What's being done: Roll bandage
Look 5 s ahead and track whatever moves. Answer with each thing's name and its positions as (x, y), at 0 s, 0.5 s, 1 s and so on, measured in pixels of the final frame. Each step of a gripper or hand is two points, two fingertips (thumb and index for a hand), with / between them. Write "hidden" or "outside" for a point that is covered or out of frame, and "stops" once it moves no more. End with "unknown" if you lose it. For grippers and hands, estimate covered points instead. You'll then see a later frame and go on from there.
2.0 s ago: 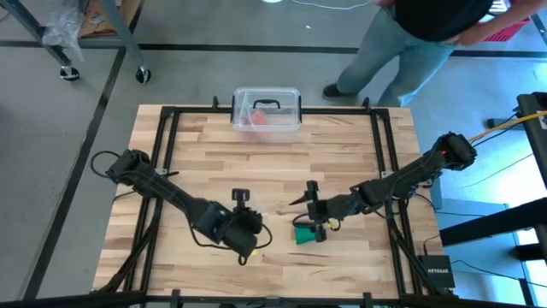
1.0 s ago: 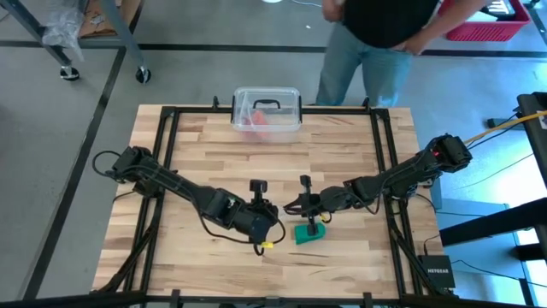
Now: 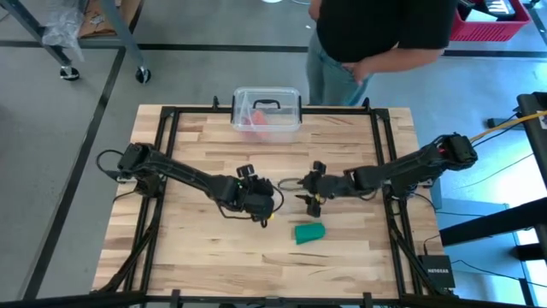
clear plastic bag: (279, 194) (277, 198) (275, 201) (272, 205) (273, 206) (274, 212) (274, 216) (270, 213) (271, 212) (272, 213) (273, 217)
hand on the right: (343, 66)/(356, 82) (321, 62)/(334, 80) (299, 58)/(313, 78) (273, 28)/(258, 48) (211, 5)/(203, 16) outside outside outside outside (179, 2)/(185, 10) (172, 1)/(178, 7)
robot's left gripper: (262, 182)/(265, 191) (266, 184)/(268, 192) (267, 184)/(269, 193) (269, 185)/(271, 194) (273, 185)/(275, 193) (273, 185)/(275, 194) (273, 187)/(274, 196) (273, 187)/(274, 196) (268, 193)/(269, 202) (273, 193)/(274, 202) (274, 193)/(275, 202)
robot's right gripper: (296, 195)/(298, 184) (291, 189)/(297, 181) (284, 193)/(290, 186) (281, 194)/(284, 188) (282, 189)/(287, 184) (276, 194)/(281, 188) (275, 201)/(280, 195) (276, 200)/(280, 193) (276, 200)/(280, 193) (273, 199)/(278, 193) (275, 203)/(278, 197)

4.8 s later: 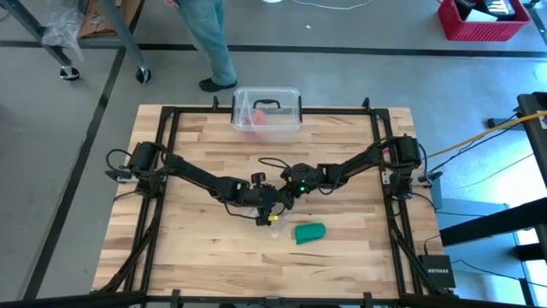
clear plastic bag: (273, 216) (274, 218) (276, 214) (276, 204) (276, 202) (276, 202) (275, 197) (272, 192) stops
hand on the right: (172, 1)/(178, 7) outside outside outside outside outside outside outside outside (220, 3)/(234, 12) (210, 18)/(224, 25)
robot's left gripper: (274, 193)/(275, 202) (273, 193)/(274, 202) (264, 188)/(266, 198) (265, 182)/(267, 192) (269, 184)/(271, 192) (273, 190)/(273, 190) (267, 189)/(267, 189) (267, 185)/(267, 185) stops
robot's right gripper: (273, 201)/(278, 195) (277, 200)/(277, 200) (279, 192)/(279, 192) (282, 190)/(282, 190) (281, 190)/(281, 190) (280, 195)/(280, 192) (290, 193)/(291, 178) (277, 189)/(278, 175) (274, 185)/(275, 171) (270, 191)/(270, 180) (270, 183)/(270, 182)

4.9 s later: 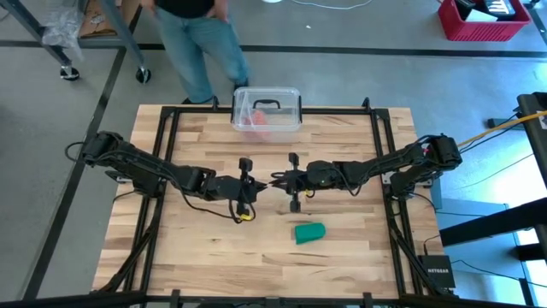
hand on the left: (154, 8)/(152, 13) (157, 25)/(156, 31) (171, 35)/(170, 41) (178, 37)/(176, 43) (168, 40)/(166, 45) (167, 31)/(165, 36) (183, 22)/(180, 28) (222, 15)/(217, 20) (260, 24)/(255, 30) (297, 37)/(292, 43) (336, 43)/(329, 51)
hand on the right: (209, 15)/(224, 21) (212, 34)/(226, 42) (222, 53)/(235, 62) (229, 57)/(241, 65) (224, 48)/(236, 55) (221, 24)/(232, 28) (234, 8)/(243, 11) outside outside outside outside
robot's left gripper: (267, 185)/(267, 185) (268, 174)/(268, 183) (271, 176)/(272, 182) (270, 179)/(270, 180) (269, 179)/(269, 181) (262, 178)/(262, 180) (256, 179)/(256, 181) (257, 177)/(257, 185) (260, 174)/(260, 186) (265, 178)/(265, 189) (267, 178)/(266, 189)
robot's right gripper: (269, 183)/(269, 183) (270, 180)/(270, 180) (269, 181)/(269, 181) (269, 181)/(269, 181) (270, 181)/(270, 181) (273, 179)/(273, 179) (278, 177)/(278, 177) (280, 178)/(280, 178) (280, 185)/(280, 185) stops

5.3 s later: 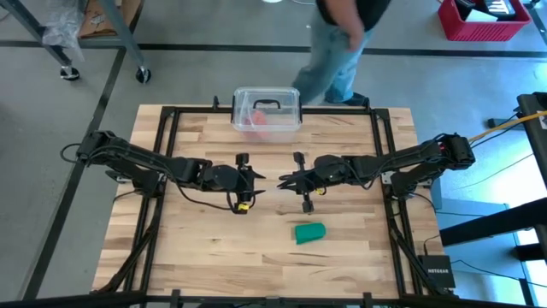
clear plastic bag: (273, 190) (273, 190) (273, 190) (273, 190) (272, 190) (269, 186) (266, 182) stops
hand on the left: (360, 41)/(352, 50) (399, 46)/(391, 54) (437, 69)/(427, 78) (455, 69)/(446, 78) (455, 33)/(446, 42) (432, 21)/(426, 28) (409, 8)/(406, 14) (394, 9)/(391, 14) (382, 12)/(379, 18) (360, 16)/(357, 21) (334, 18)/(331, 24)
hand on the right: outside outside outside (515, 58)/(524, 62) (505, 68)/(515, 75) (475, 52)/(484, 64) (445, 37)/(454, 52) (424, 44)/(433, 57) (406, 56)/(415, 66) (386, 58)/(394, 66) (369, 45)/(377, 53)
robot's left gripper: (265, 177)/(265, 189) (265, 178)/(265, 189) (265, 179)/(264, 190) (266, 179)/(265, 191) (266, 178)/(265, 189) (264, 186)/(264, 186) (253, 172)/(253, 172) (254, 172)/(254, 172) (253, 172)/(253, 173) (253, 172)/(253, 172) (252, 168)/(252, 168)
robot's right gripper: (278, 188)/(278, 188) (278, 188)/(278, 187) (278, 188)/(278, 188) (278, 187)/(278, 187) (277, 187)/(277, 187) (274, 188)/(274, 188) (274, 193)/(272, 182) (253, 187)/(251, 178) (255, 181)/(254, 177) (259, 185)/(259, 184) (259, 188)/(259, 188)

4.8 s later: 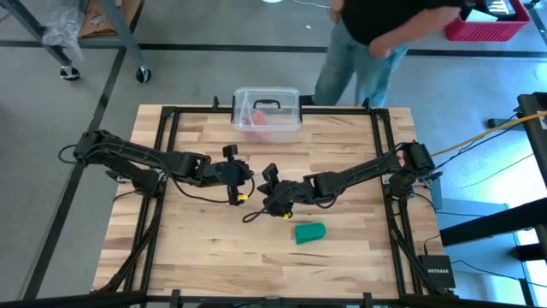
hand on the left: (338, 17)/(335, 23) (327, 21)/(324, 27) (338, 28)/(335, 35) (350, 36)/(346, 44) (355, 43)/(351, 51) (356, 46)/(352, 55) (354, 43)/(350, 51) (350, 44)/(346, 52) (353, 43)/(349, 51) (357, 41)/(352, 50) (357, 30)/(353, 38)
hand on the right: (372, 50)/(379, 58) (365, 38)/(373, 46) (377, 53)/(385, 61) (388, 67)/(396, 75) (397, 74)/(404, 82) (401, 75)/(409, 83) (396, 75)/(404, 83) (392, 77)/(400, 85) (395, 74)/(403, 83) (399, 72)/(407, 82) (396, 60)/(405, 69)
robot's left gripper: (253, 171)/(253, 172) (250, 162)/(250, 162) (250, 160)/(250, 160) (252, 169)/(252, 169) (254, 174)/(254, 174) (253, 172)/(253, 172) (254, 172)/(254, 172) (254, 172)/(254, 172) (251, 163)/(251, 163) (260, 174)/(260, 174) (264, 167)/(264, 167)
robot's right gripper: (259, 187)/(258, 187) (263, 194)/(263, 194) (267, 195)/(267, 195) (257, 190)/(255, 184) (255, 184)/(253, 175) (255, 187)/(253, 179) (257, 180)/(255, 173) (256, 184)/(255, 179) (260, 191)/(260, 190) (265, 190)/(265, 190) (264, 194)/(264, 194)

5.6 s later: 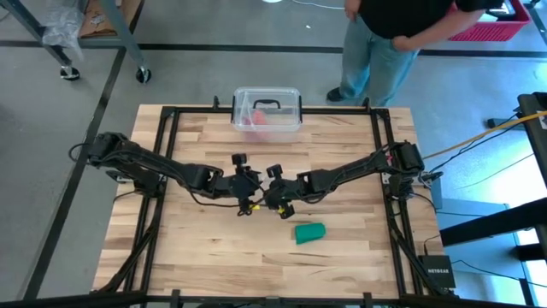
hand on the left: (356, 15)/(353, 21) (357, 16)/(354, 22) (359, 17)/(356, 24) (360, 22)/(357, 28) (362, 29)/(358, 36) (344, 34)/(340, 41) (319, 37)/(316, 43) (324, 39)/(321, 45) (349, 42)/(344, 50) (352, 41)/(348, 49) (355, 41)/(351, 48)
hand on the right: (392, 41)/(400, 50) (394, 42)/(402, 51) (396, 44)/(404, 52) (394, 53)/(401, 63) (389, 68)/(397, 80) (378, 71)/(385, 81) (359, 67)/(367, 76) (364, 69)/(373, 78) (387, 76)/(397, 85) (391, 76)/(400, 85) (395, 76)/(403, 85)
robot's left gripper: (261, 173)/(262, 179) (258, 182)/(258, 192) (256, 172)/(257, 181) (258, 173)/(258, 173) stops
robot's right gripper: (266, 191)/(266, 191) (267, 191)/(267, 190) (267, 191)/(267, 190) (266, 191)/(266, 190) (267, 191)/(267, 191) (268, 193)/(267, 186) (268, 195)/(267, 183) (298, 224)/(295, 212) (313, 239)/(311, 224) (312, 244)/(309, 227) (306, 235)/(304, 220)

